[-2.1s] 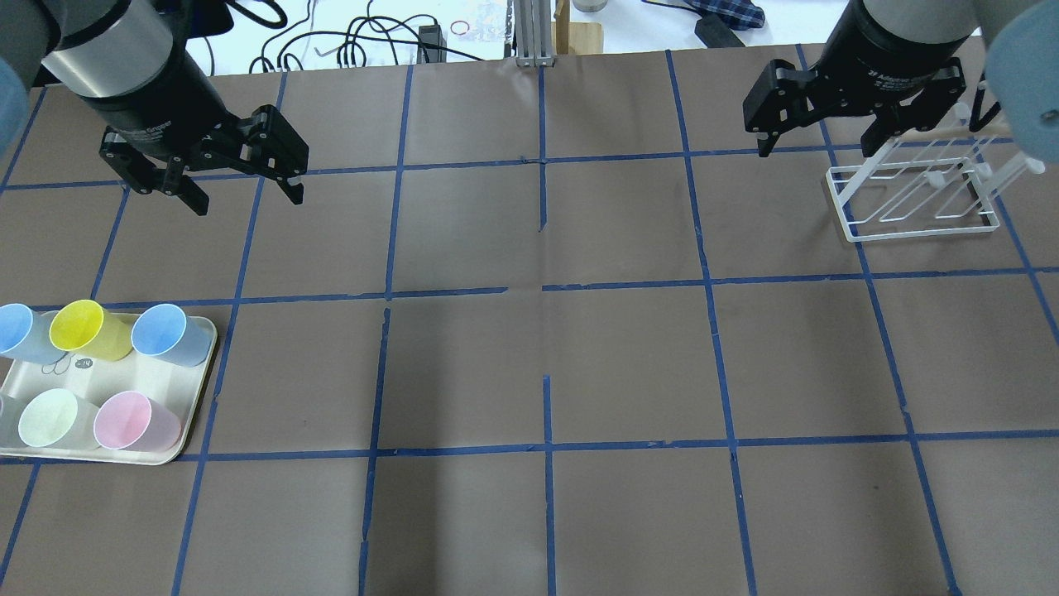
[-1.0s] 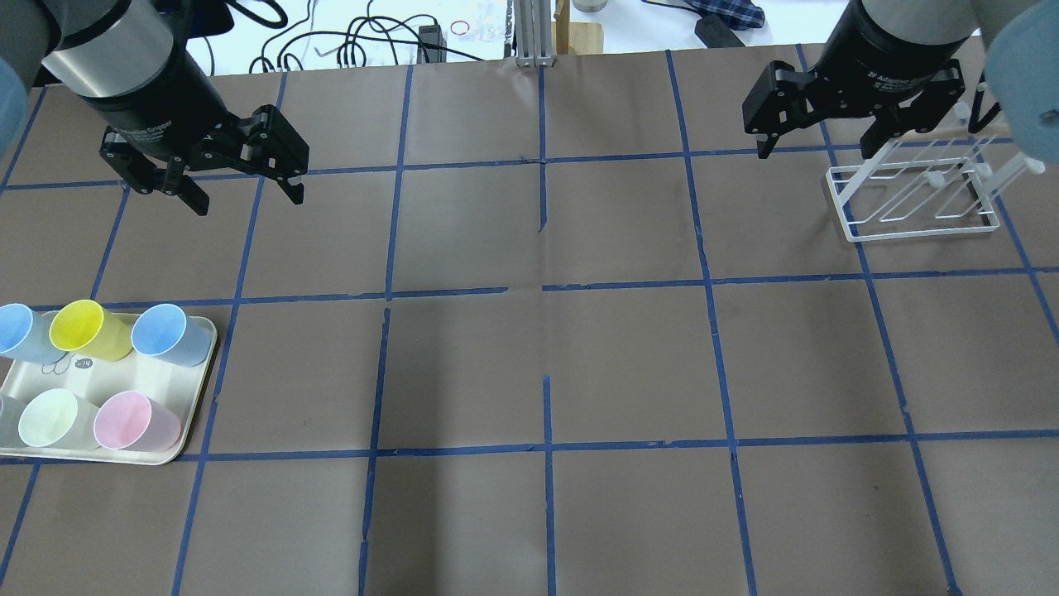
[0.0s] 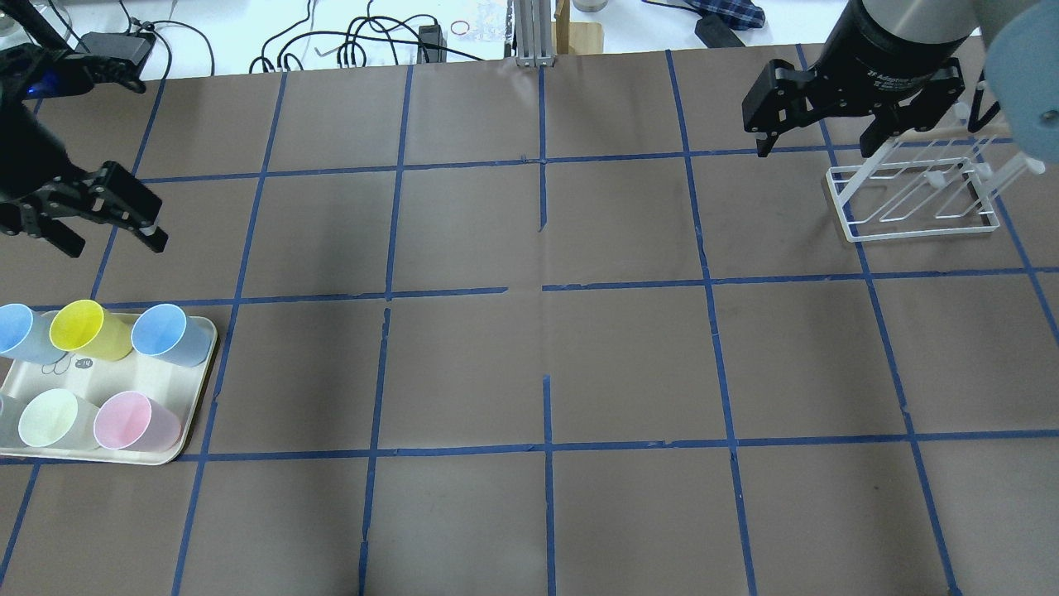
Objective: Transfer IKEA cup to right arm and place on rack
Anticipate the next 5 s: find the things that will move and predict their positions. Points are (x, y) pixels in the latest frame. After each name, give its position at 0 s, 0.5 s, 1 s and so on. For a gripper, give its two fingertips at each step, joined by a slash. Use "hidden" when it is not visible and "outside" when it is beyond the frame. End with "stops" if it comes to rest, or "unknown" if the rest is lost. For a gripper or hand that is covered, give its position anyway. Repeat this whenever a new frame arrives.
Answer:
light blue cup: (26, 334) (26, 334) (26, 334) (26, 334) (26, 334) (26, 334) (26, 334) (13, 332) (1, 287) (104, 243) (290, 264)
robot's left gripper: (80, 250)/(159, 245) outside/(47, 291) outside outside outside outside/(3, 334) outside outside outside (44, 236)/(45, 236) (269, 276)/(270, 275)
robot's right gripper: (765, 149)/(860, 150) (765, 150)/(860, 150) (765, 151)/(860, 152) (765, 151)/(860, 152) (765, 150)/(860, 151) (765, 150)/(860, 151) (765, 150)/(860, 151) (765, 150)/(860, 151) (764, 148)/(860, 149) (770, 140)/(866, 142) (782, 135)/(875, 147)

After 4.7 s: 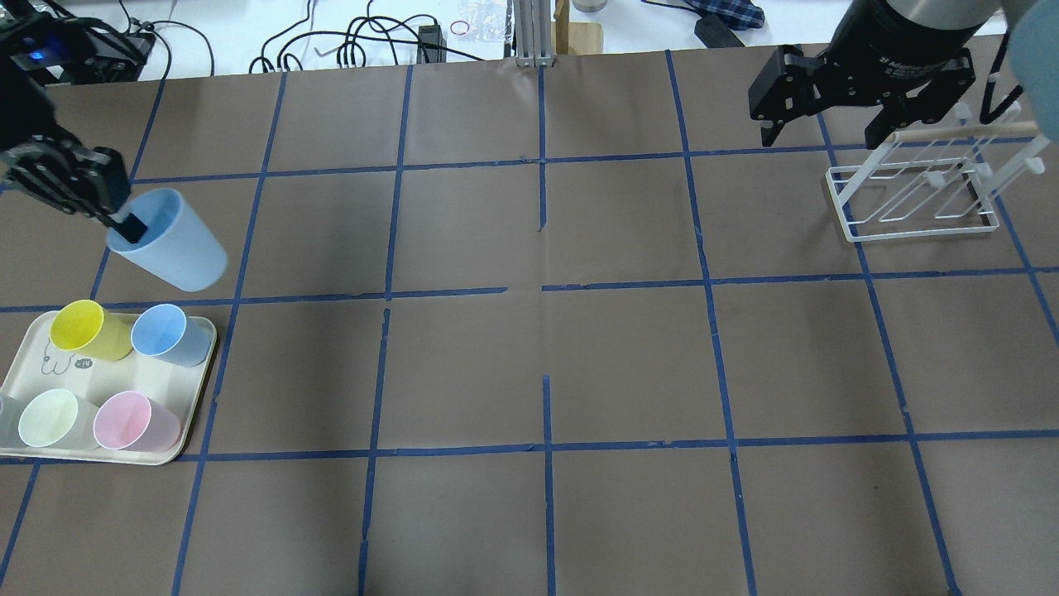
light blue cup: (167, 240) (378, 269) (506, 222) (562, 192) (586, 174) (605, 181) (612, 184) stops
robot's left gripper: (142, 240)/(144, 240) (353, 284)/(354, 283) (485, 250)/(486, 248) (560, 228)/(560, 226) (581, 205)/(581, 203) (600, 214)/(599, 212) (610, 216)/(609, 214) stops
robot's right gripper: (770, 138)/(865, 142) (799, 130)/(888, 153) (782, 144)/(857, 194) (710, 122)/(764, 209) (712, 59)/(741, 170) (717, 42)/(737, 161) (700, 90)/(733, 202) (662, 109)/(701, 216) (625, 121)/(668, 225) (619, 117)/(662, 223) (616, 104)/(655, 212)

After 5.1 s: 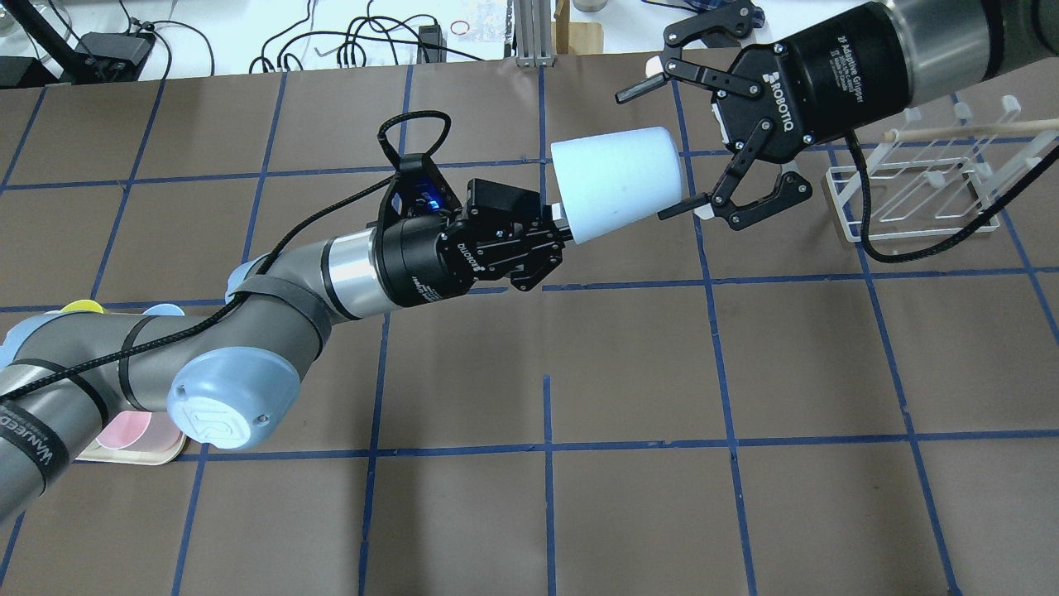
light blue cup: (616, 182) (610, 179) (606, 177) (610, 169) (615, 161) (651, 157) (712, 156) (795, 190) (891, 190) (920, 175) (940, 169)
robot's left gripper: (611, 215)/(611, 214) (611, 216)/(611, 214) (611, 215)/(610, 214) (614, 224)/(609, 207) (613, 231)/(602, 197) (577, 213)/(559, 165) (514, 203)/(488, 139) (471, 232)/(463, 166) (422, 263)/(444, 208) (342, 282)/(390, 245) (270, 288)/(333, 263)
robot's right gripper: (615, 105)/(654, 212) (613, 113)/(648, 208) (612, 124)/(643, 205) (613, 123)/(641, 197) (620, 116)/(646, 190) (665, 88)/(686, 163) (724, 99)/(751, 166) (792, 144)/(836, 187) (879, 158)/(936, 173) (903, 143)/(959, 146) (928, 145)/(981, 143)

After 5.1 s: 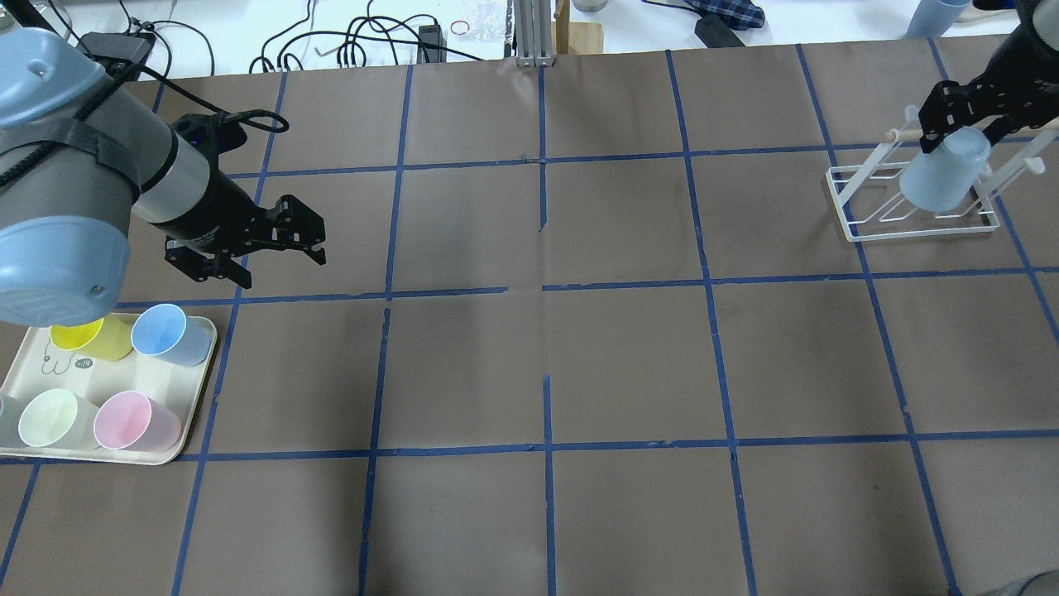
light blue cup: (945, 171) (943, 168) (941, 176) (931, 184) (921, 199) stops
robot's left gripper: (252, 281)/(319, 259) (201, 223)/(288, 213) (200, 200)/(292, 194) (207, 189)/(297, 181) (217, 193)/(306, 185) (220, 194)/(309, 186) (228, 195)/(316, 186) (236, 195)/(323, 185) (235, 194)/(321, 183) stops
robot's right gripper: (928, 146)/(980, 144) (927, 144)/(978, 142) (926, 152)/(976, 150) (916, 159)/(963, 157) (912, 155)/(967, 153) (924, 148)/(1000, 146) (939, 167)/(1026, 166) (834, 185)/(922, 177) (730, 198)/(821, 185) (706, 189)/(798, 176) (707, 182)/(800, 169)

